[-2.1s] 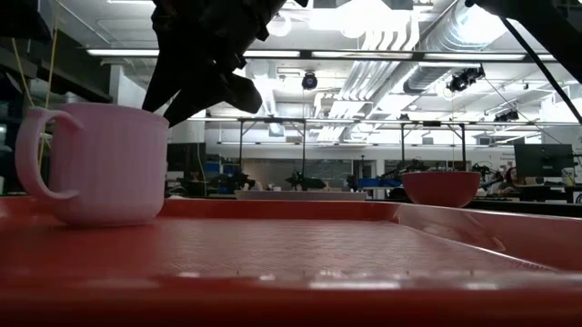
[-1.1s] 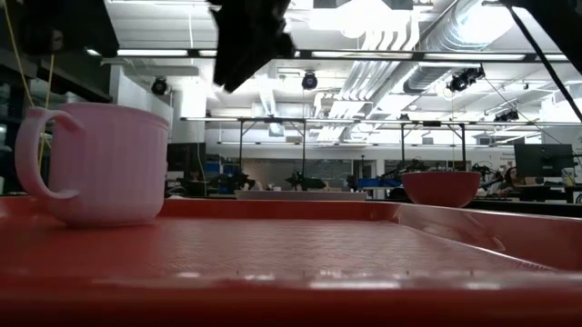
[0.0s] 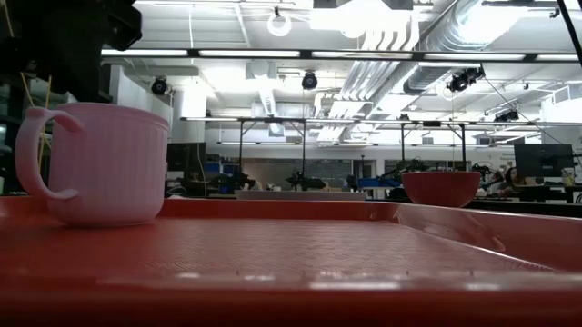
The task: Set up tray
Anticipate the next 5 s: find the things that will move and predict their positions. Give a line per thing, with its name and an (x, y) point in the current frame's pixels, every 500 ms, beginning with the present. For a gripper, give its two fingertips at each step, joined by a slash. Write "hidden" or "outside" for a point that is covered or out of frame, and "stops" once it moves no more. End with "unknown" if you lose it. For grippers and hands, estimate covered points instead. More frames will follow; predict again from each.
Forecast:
pink mug: (100, 164) (100, 164) (100, 164) (100, 164) (100, 164) (100, 164) (99, 164) (94, 164) (72, 166) (43, 168) (23, 169)
robot's left gripper: (84, 78)/(90, 72) (81, 71)/(87, 65) (80, 76)/(91, 65) (70, 77)/(98, 47) (73, 96)/(97, 75) (75, 104)/(91, 91) (76, 109)/(91, 98) (67, 122)/(82, 114) (60, 122)/(67, 120) (36, 125)/(40, 124) (16, 122)/(18, 123)

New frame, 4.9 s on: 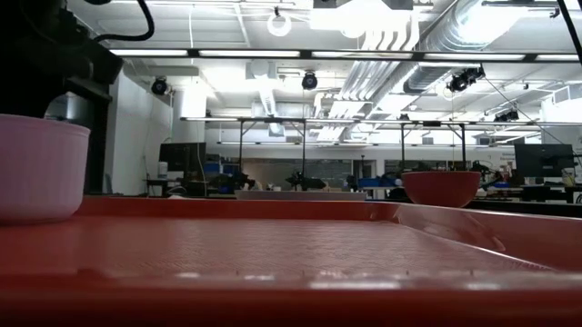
robot's left gripper: (13, 122)/(15, 123) (25, 122)/(27, 124) (40, 121)/(41, 123) (41, 120)/(42, 122) (43, 119)/(43, 122) (42, 119)/(43, 122) (78, 92)/(79, 93) (125, 36)/(125, 34) outside outside outside
robot's right gripper: outside outside outside outside outside outside outside (332, 7)/(337, 9) (345, 61)/(349, 61) (345, 119)/(350, 119) (358, 132)/(363, 133)

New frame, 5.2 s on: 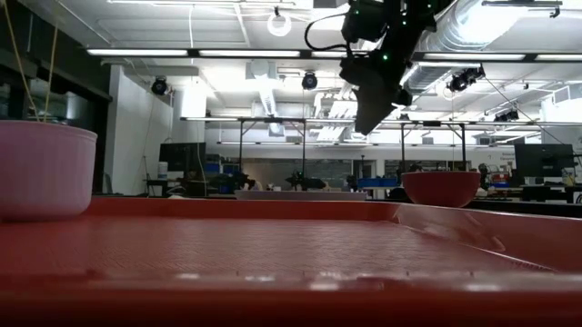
pale pink plate: (301, 198) (301, 198) (301, 198) (301, 198) (301, 198) (301, 198) (304, 198) (312, 198) stops
robot's left gripper: outside outside outside outside (134, 2)/outside (125, 10)/outside (121, 22)/(114, 10) stops
robot's right gripper: (356, 133)/(361, 134) (347, 129)/(352, 132) (344, 134)/(349, 137) (340, 153)/(345, 155) (337, 165)/(342, 166) (344, 176)/(349, 176) (343, 180)/(349, 180) (345, 199)/(351, 198) (341, 190)/(346, 189) (356, 199)/(361, 198) (355, 200)/(360, 198)

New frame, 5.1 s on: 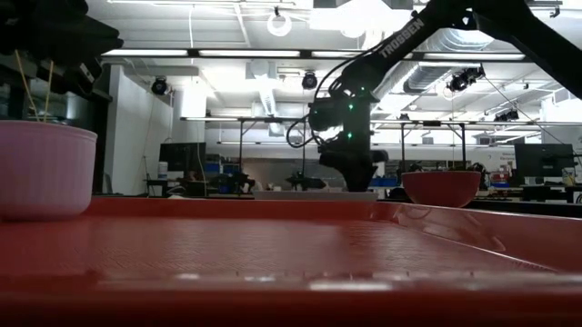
pale pink plate: (316, 198) (316, 198) (316, 198) (316, 198) (316, 198) (316, 198) (312, 194) (308, 191) (306, 179) (300, 166) (288, 144)
robot's left gripper: (118, 22)/(112, 9) (119, 23)/(113, 10) (120, 23)/(113, 10) (120, 23)/(113, 10) (119, 23)/(113, 10) (119, 25)/(113, 12) (118, 34)/(112, 22) (118, 33)/(112, 21) (117, 34)/(111, 22) (116, 33)/(110, 21) (103, 26)/(94, 12)
robot's right gripper: (356, 199)/(360, 197) (351, 186)/(356, 184) (357, 187)/(362, 186) (358, 201)/(363, 200) (356, 202)/(358, 201) (357, 201)/(357, 201) (354, 194)/(354, 194) (348, 186)/(348, 186) (344, 163)/(344, 163) (336, 159)/(336, 159) (327, 152)/(327, 152)

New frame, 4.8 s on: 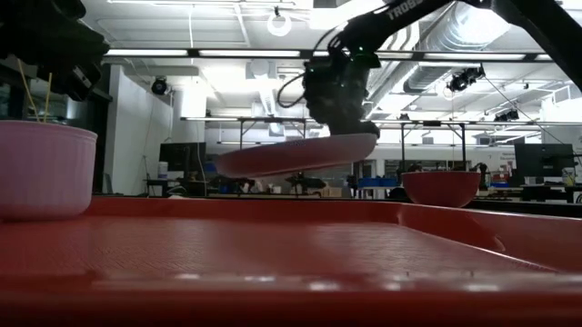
pale pink plate: (296, 156) (277, 125) (231, 72) (173, 48) (134, 53) (111, 90) (103, 165) (101, 201) (99, 207) stops
robot's left gripper: (104, 26)/(95, 13) (99, 23)/(88, 9) (91, 19)/(79, 4) (70, 5)/outside outside outside outside outside outside stops
robot's right gripper: (333, 156)/(333, 156) (318, 143)/(318, 143) (309, 128)/(309, 128) (270, 111)/(270, 111) (256, 108)/(256, 108) (256, 136)/(256, 136) (256, 169)/(256, 169) (257, 188)/(257, 188) (255, 194)/(255, 194) (249, 190)/(261, 195) (250, 177)/(262, 186)

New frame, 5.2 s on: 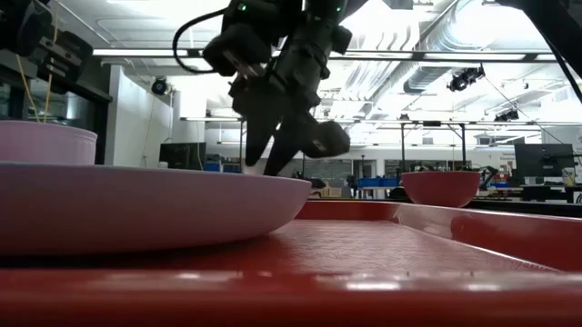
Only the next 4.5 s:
robot's right gripper: (249, 162)/(261, 171) (268, 106)/(279, 115) (328, 106)/(335, 108) (366, 124)/(371, 122) (398, 133)/(403, 132) (422, 137)/(427, 136) (423, 140)/(428, 139) (419, 149)/(423, 148) (419, 156)/(423, 155) (448, 179)/(451, 178)

